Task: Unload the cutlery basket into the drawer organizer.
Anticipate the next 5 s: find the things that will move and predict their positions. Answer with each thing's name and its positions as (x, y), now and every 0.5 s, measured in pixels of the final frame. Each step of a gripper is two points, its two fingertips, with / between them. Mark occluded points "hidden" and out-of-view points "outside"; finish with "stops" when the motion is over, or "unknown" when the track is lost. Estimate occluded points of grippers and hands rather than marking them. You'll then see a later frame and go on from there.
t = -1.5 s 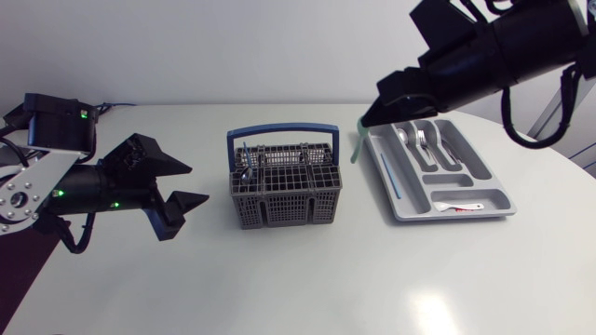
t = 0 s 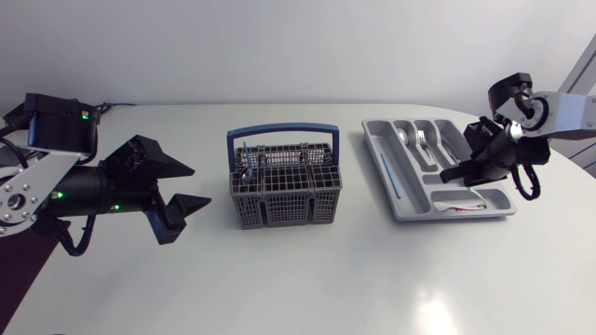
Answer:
light green plastic spoon: (475, 194) (473, 199) (472, 204) (470, 209) stops
robot's right gripper: (466, 187)/(466, 187) (444, 206)/(453, 203) (400, 168)/(431, 154) (313, 186)/(337, 168) (268, 177)/(287, 167) (246, 179)/(264, 171) (242, 179)/(258, 171) (239, 182)/(251, 176) (241, 180)/(248, 177) (241, 179)/(242, 178) (242, 180)/(242, 180)

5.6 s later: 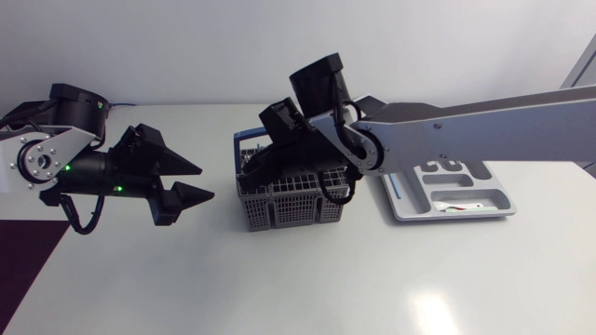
small metal spoon: (248, 187) (245, 182) (243, 175) (246, 162) (339, 170) (433, 177) (454, 189) (456, 202) (460, 207) stops
robot's right gripper: (245, 170)/(245, 170) (234, 177)/(234, 177) (233, 164)/(233, 164) (238, 155)/(238, 155) (360, 157)/(360, 157) (442, 176)/(442, 176) (457, 190)/(457, 190) (462, 202)/(462, 202) (423, 189)/(448, 169) (327, 174)/(355, 160) (268, 166)/(298, 160)

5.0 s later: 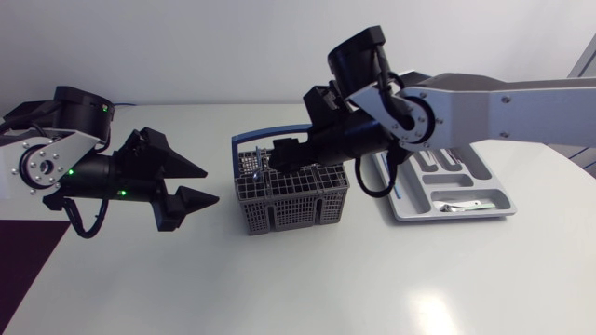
robot's left gripper: (209, 181)/(222, 215) (215, 184)/(228, 217) (215, 188)/(226, 220) stops
robot's right gripper: (268, 166)/(298, 160) (237, 166)/(266, 161) (242, 171)/(266, 168) (244, 173)/(264, 172) (247, 179)/(262, 177) (250, 179)/(259, 178) (254, 180)/(259, 180) (255, 177)/(260, 177) (254, 174)/(258, 174) stops

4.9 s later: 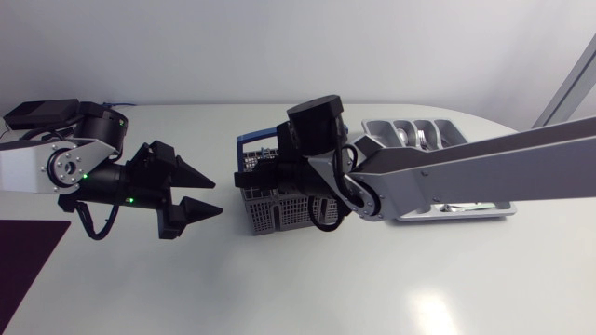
small metal spoon: hidden (253, 173) (253, 165) (261, 141) (349, 150) (409, 172) (458, 195) (467, 200) (467, 201) (467, 202) hidden
robot's left gripper: (216, 191)/(224, 226) (216, 191)/(224, 226) (218, 192)/(226, 226) (217, 189)/(225, 224) (217, 188)/(225, 224) (219, 188)/(227, 226) (218, 187)/(226, 225) (225, 190)/(232, 229) (224, 192)/(231, 231) (237, 204)/(242, 233) (246, 198)/(249, 205)
robot's right gripper: (254, 172)/(255, 172) (249, 167)/(249, 166) (242, 157)/(242, 157) (248, 134)/(249, 134) (347, 133)/(347, 132) (437, 175)/(437, 175) (457, 189)/(457, 189) (460, 202)/(461, 201) (451, 202)/(463, 190) (407, 174)/(438, 146) (360, 186)/(391, 156)

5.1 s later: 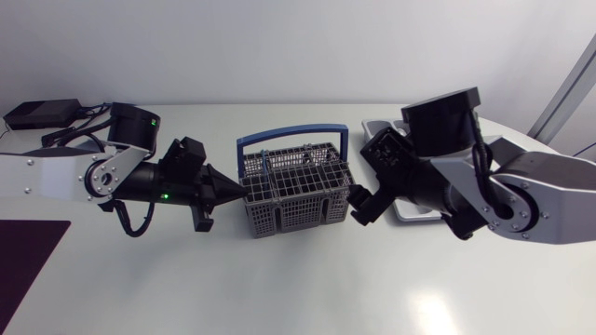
grey cutlery basket with blue handle: (295, 186) (295, 186) (295, 186) (295, 186) (295, 186) (296, 186) (298, 187) (301, 188) (303, 189) stops
robot's left gripper: (248, 199)/(250, 206) (241, 185)/(245, 194) (212, 181)/(226, 208) (210, 180)/(224, 208) (211, 185)/(225, 211) (211, 182)/(224, 207) (209, 180)/(223, 204) (210, 179)/(223, 203) (210, 180)/(224, 204) (216, 181)/(229, 206) (216, 180)/(228, 206)
robot's right gripper: (350, 190)/(381, 159) (303, 169)/(339, 142) (270, 178)/(302, 155) (261, 180)/(291, 158) (259, 171)/(285, 153) (256, 162)/(275, 149) (256, 160)/(260, 157) (259, 160)/(260, 159) (260, 164)/(261, 163) (263, 162)/(264, 161) (264, 157)/(265, 156)

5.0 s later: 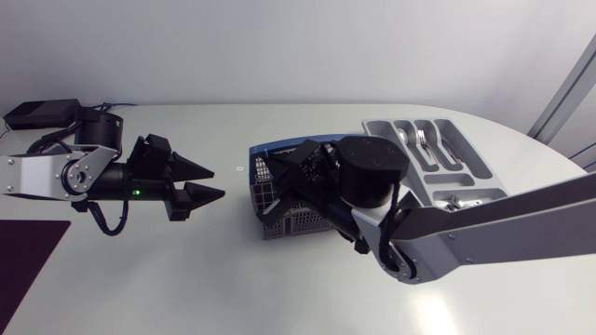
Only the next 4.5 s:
robot's left gripper: (216, 180)/(228, 206) (217, 180)/(229, 206) (230, 179)/(242, 208) (232, 175)/(244, 204) (236, 181)/(247, 209) (237, 181)/(248, 210) (237, 182)/(248, 210) (238, 183)/(249, 211) (238, 184)/(249, 211) (242, 176)/(253, 204)
robot's right gripper: (264, 157)/(265, 156) (266, 155)/(267, 154) (265, 158)/(266, 157) (258, 173)/(282, 150) (271, 171)/(291, 152) (271, 182)/(286, 169) (273, 182)/(282, 173) (273, 177)/(277, 174) (269, 178)/(270, 177) (270, 178)/(271, 177)

